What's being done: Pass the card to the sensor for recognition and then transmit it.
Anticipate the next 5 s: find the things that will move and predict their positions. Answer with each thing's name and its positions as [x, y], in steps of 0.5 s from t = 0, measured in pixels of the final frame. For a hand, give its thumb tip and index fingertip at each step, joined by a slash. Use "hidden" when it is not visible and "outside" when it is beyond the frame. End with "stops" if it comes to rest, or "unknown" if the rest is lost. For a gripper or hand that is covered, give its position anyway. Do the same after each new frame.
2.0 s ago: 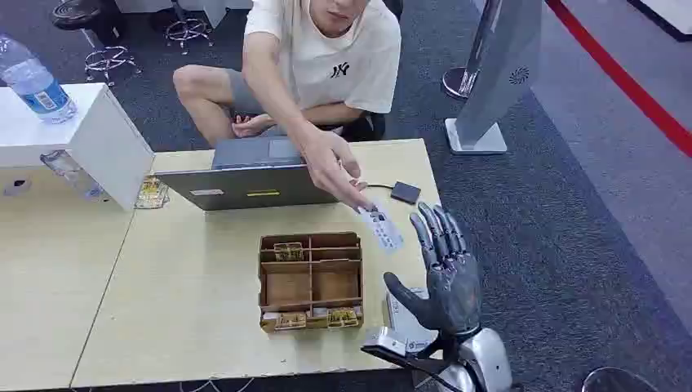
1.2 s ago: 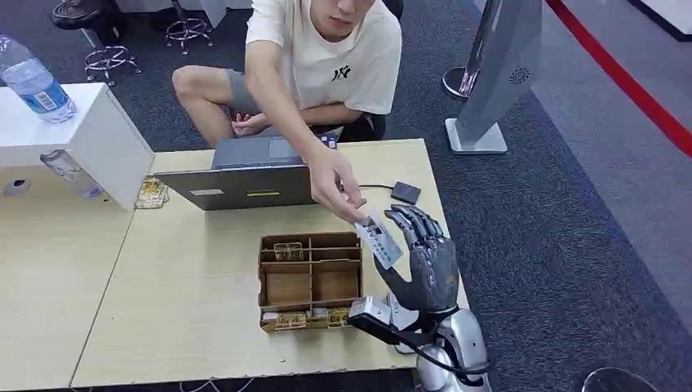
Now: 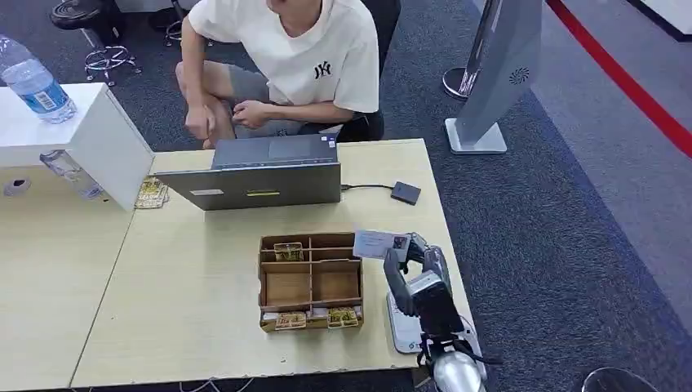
white ID card: [382, 246] [422, 278] [431, 306] [414, 311] [411, 303] [412, 298] [411, 297] [428, 254] [429, 224] [416, 160] [348, 133]
robot hand: [391, 252]/[408, 238] [430, 284]/[443, 270] [443, 311]/[452, 293] [425, 314]/[432, 295] [422, 304]/[428, 284] [419, 297]/[426, 277] [418, 295]/[425, 275] [435, 259]/[443, 243] [440, 233]/[441, 222] [424, 169]/[425, 158] [361, 145]/[356, 131]
human hand on the left: [213, 127]/[205, 139] outside outside [214, 143]/[206, 147] [213, 144]/[205, 148] [213, 144]/[205, 148] [213, 144]/[205, 148] [213, 144]/[205, 148] [213, 144]/[205, 148] [228, 128]/[214, 145] [299, 80]/[288, 105]

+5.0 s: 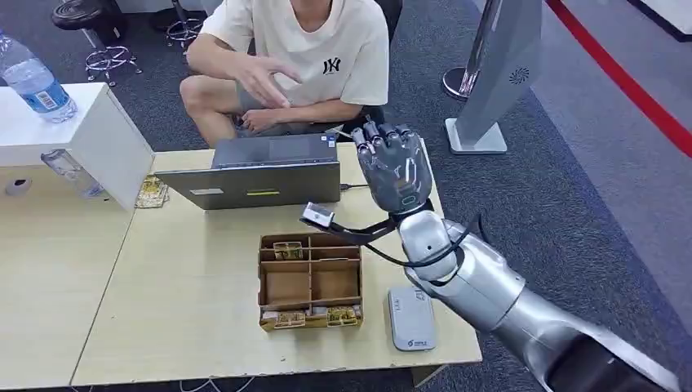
white ID card: [348, 133] [351, 126] [299, 109] [224, 96] [231, 106] hidden hidden hidden hidden hidden hidden
robot hand: [361, 145]/[356, 131] [368, 143]/[363, 127] [375, 148]/[365, 116] [366, 201]/[349, 147] [338, 275]/[324, 234] [324, 290]/[317, 268] [325, 285]/[321, 268] [330, 276]/[327, 260] [331, 271]/[329, 252] [332, 267]/[330, 246] [331, 263]/[330, 242]
human hand on the left: [299, 80]/[288, 105] [331, 96]/[327, 111] [299, 96]/[292, 104] [229, 90]/[214, 95] [239, 99]/[226, 104] [240, 98]/[227, 104] stops
human hand on the right: [245, 114]/[242, 122] [245, 113]/[242, 122] [242, 111]/[237, 120] [235, 108]/[228, 117] stops

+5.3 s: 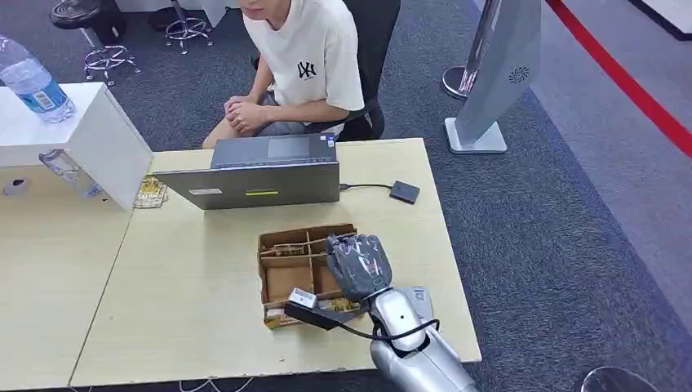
yellow printed card: [331, 253] [331, 251] [330, 248] [329, 244] [327, 241] stops
robot hand: [331, 261]/[330, 240] [330, 259]/[328, 240] [330, 259]/[327, 238] [329, 259]/[327, 235] [325, 262]/[325, 217] [315, 271]/[319, 197] [309, 289]/[312, 211] [321, 308]/[318, 255] [329, 317]/[323, 277] [333, 316]/[327, 282] [335, 314]/[329, 283]
human hand on the right: [235, 106]/[226, 116] [235, 105]/[226, 115] [235, 105]/[226, 115] [235, 105]/[226, 115] [235, 105]/[226, 114] [240, 105]/[234, 115] [250, 108]/[247, 116] [240, 106]/[233, 114] [235, 104]/[228, 112] [236, 105]/[229, 113] [239, 109]/[231, 119]

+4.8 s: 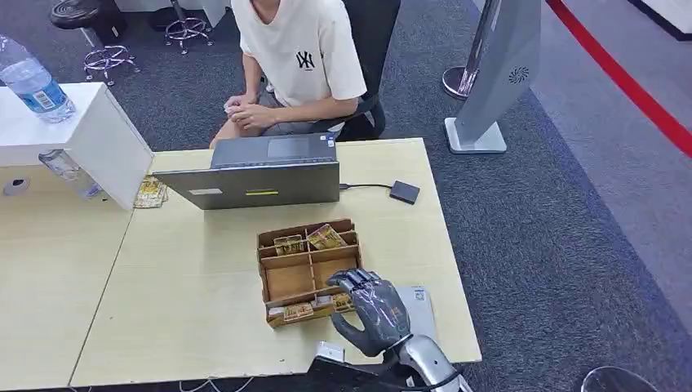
white ID card: [232, 109] [236, 115] [243, 116] [247, 114] stops
yellow printed card: [345, 302] [345, 302] [345, 302] [345, 302] [343, 302] [342, 300] [347, 289] [352, 278] [336, 250] [323, 161] [332, 138]
yellow printed card: [325, 239] [325, 239] [325, 239] [325, 239] [326, 240] [330, 241] [337, 243] [343, 244] stops
robot hand: [334, 315]/[328, 282] [336, 315]/[331, 284] [339, 317]/[333, 287] [344, 316]/[337, 287] [348, 311]/[343, 289] [354, 302]/[351, 289] [364, 290]/[362, 276] [375, 277]/[373, 262] [364, 248]/[364, 234] [327, 165]/[335, 142] [332, 146]/[330, 122]
human hand on the left: [238, 103]/[227, 109] [242, 108]/[231, 114] [248, 110]/[238, 117] [252, 110]/[241, 118] stops
human hand on the right: [238, 107]/[230, 116] [242, 111]/[234, 121] [249, 112]/[241, 122] [254, 113]/[245, 123] [253, 113]/[242, 122] [253, 112]/[242, 121] [252, 112]/[242, 121] [252, 111]/[241, 120] [252, 109]/[241, 119] [300, 103]/[286, 99] [328, 123]/[310, 131]

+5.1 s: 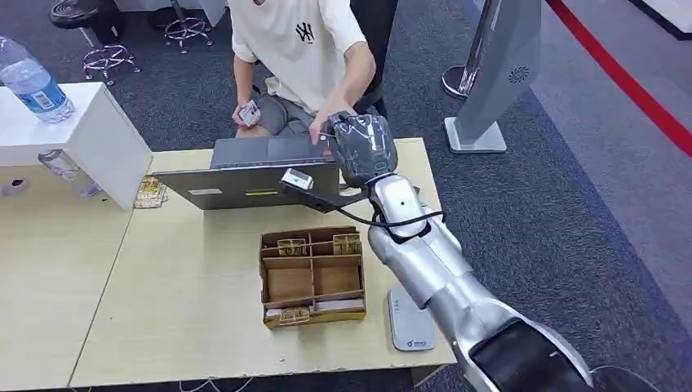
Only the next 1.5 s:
yellow printed card: [335, 136] [328, 125] [261, 97] [248, 108]
robot hand: [335, 145]/[331, 121] [337, 151]/[340, 120] [297, 214]/[326, 145] [259, 295]/[248, 274]
human hand on the right: [332, 129]/[314, 141] [328, 118]/[314, 130] [264, 93]/[253, 107] [251, 105]/[239, 121]

